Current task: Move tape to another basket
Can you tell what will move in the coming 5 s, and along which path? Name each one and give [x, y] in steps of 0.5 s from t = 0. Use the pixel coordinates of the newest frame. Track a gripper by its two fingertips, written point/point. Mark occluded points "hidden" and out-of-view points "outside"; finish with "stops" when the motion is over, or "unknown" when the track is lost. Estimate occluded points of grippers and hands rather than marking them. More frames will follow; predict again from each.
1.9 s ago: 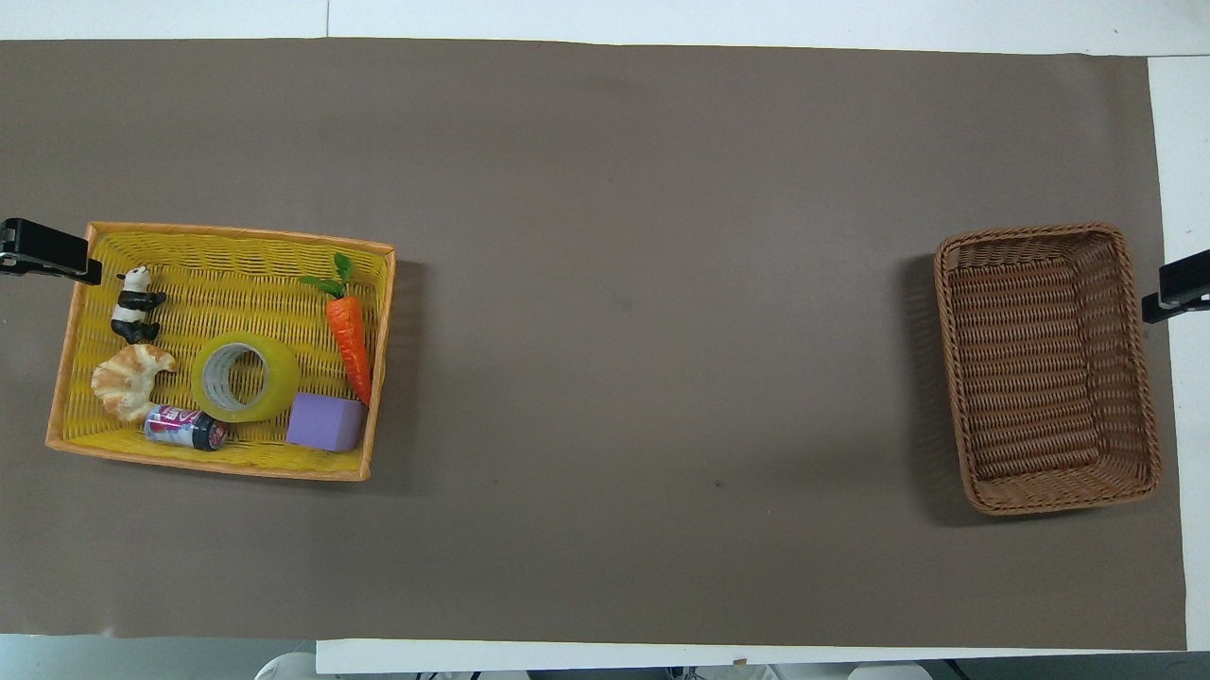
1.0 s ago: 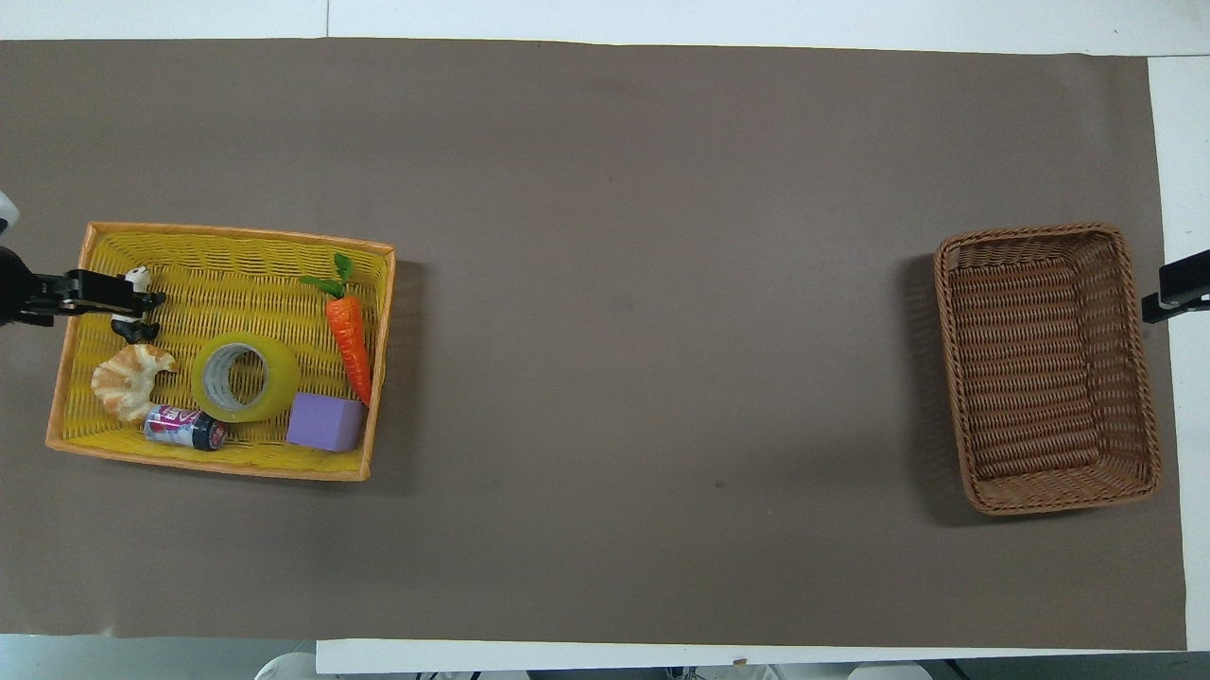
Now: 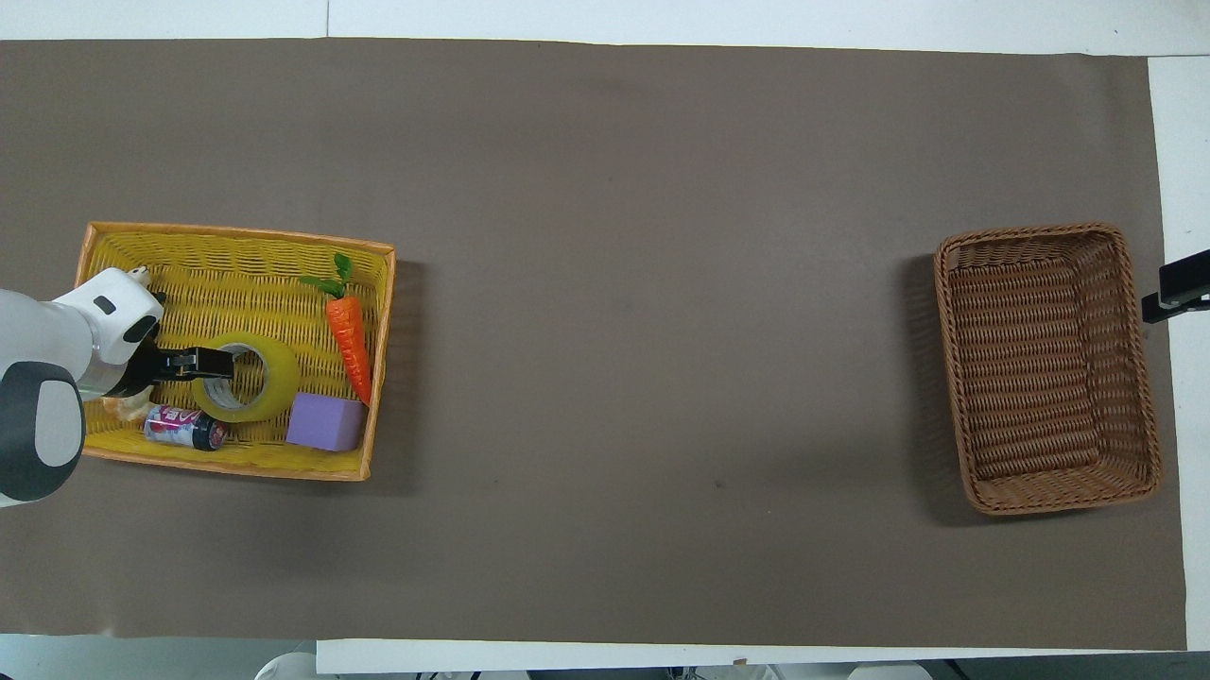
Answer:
yellow tape roll: [246, 378] [246, 378] [246, 378] [230, 342] [325, 299] [439, 278] [494, 275] stops
robot's left gripper: [222, 368]/[153, 375] [235, 373]/[169, 380] [231, 373]/[194, 380] [209, 355]/[193, 358] [281, 296]/[265, 300] [438, 298]/[422, 305] [466, 289]/[449, 296] stops
robot's right gripper: outside/[1150, 311] outside/[1150, 311] outside/[1150, 311] outside/[1150, 311] outside/[1150, 311] outside/[1150, 311] outside/[1155, 312] [1102, 313]/[1048, 309] [913, 264]/[898, 261] [715, 252]/[694, 233] [618, 274]/[591, 252]

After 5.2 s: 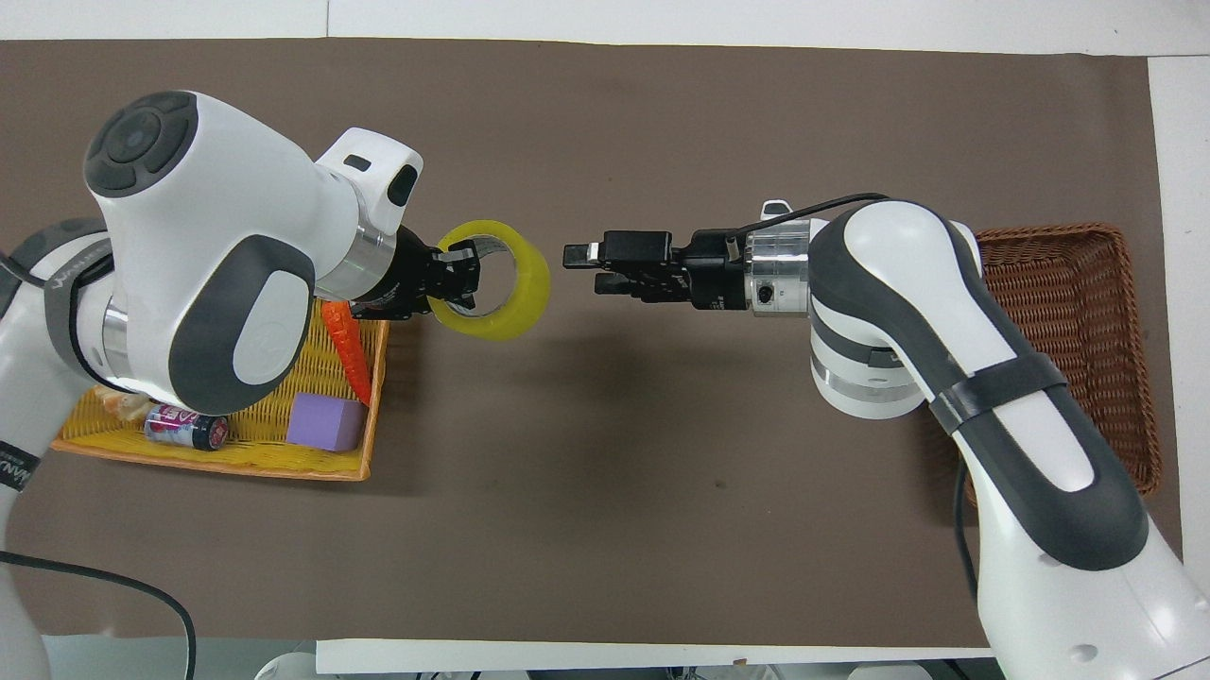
yellow tape roll: [490, 280] [490, 278] [490, 278] [488, 278] [489, 276] [491, 274] [587, 238] [844, 266] [1072, 362] [1044, 376] [1024, 382]
robot's left gripper: [462, 297]/[445, 305] [462, 297]/[444, 304] [461, 296]/[444, 303] [461, 296]/[444, 303] [462, 297]/[444, 304] [456, 275]/[400, 299] [210, 235]/[136, 281] [60, 257]/outside [65, 256]/outside [56, 255]/outside [66, 250]/outside
robot's right gripper: [596, 282]/[568, 257] [575, 290]/[545, 257] [548, 298]/[513, 264] [537, 305]/[500, 274] [521, 298]/[499, 280] [525, 296]/[504, 277] [603, 261]/[587, 240] [890, 288]/[889, 272] [1092, 376]/[1092, 372] [1066, 382]/[1062, 381] [1044, 386]/[1038, 387]

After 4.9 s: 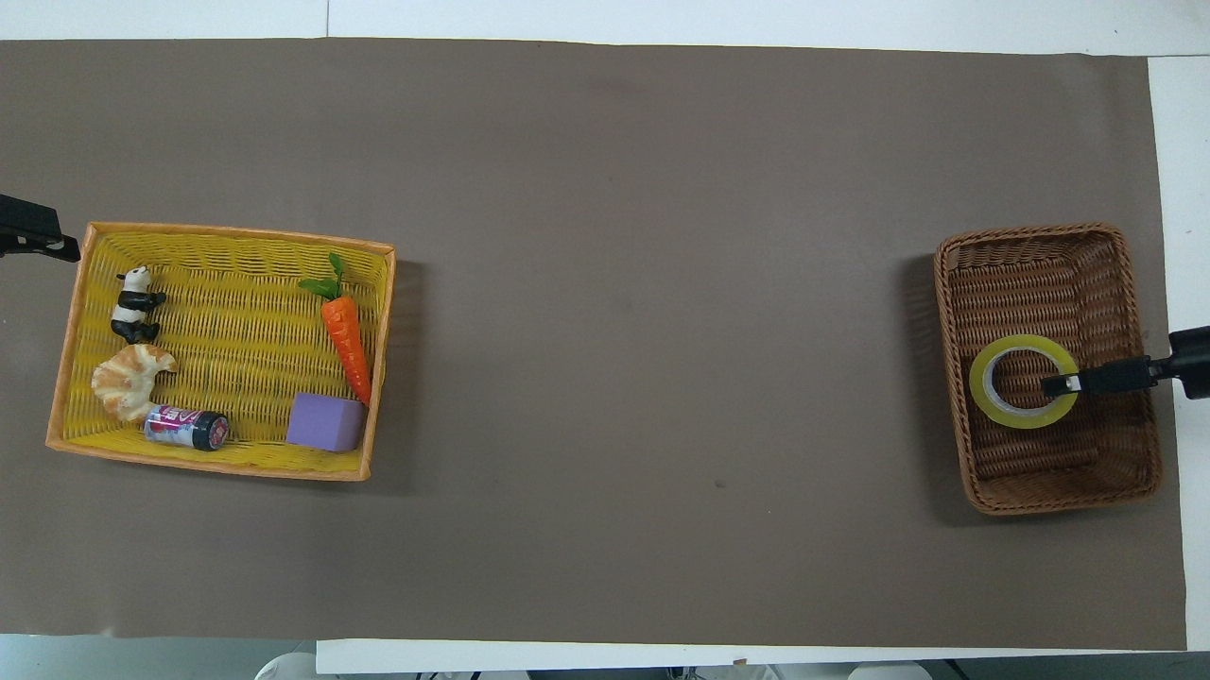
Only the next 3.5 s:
robot's left gripper: [63, 251]/outside [85, 265]/outside [68, 265]/outside [83, 263]/outside [95, 260]/outside stops
robot's right gripper: [1047, 385]/[1041, 386] [1046, 381]/[1039, 384] [1128, 346]/[1103, 361] [1184, 298]/[1118, 322] outside/[1140, 345] outside/[1181, 321] outside/[1163, 314] outside/[1157, 308]

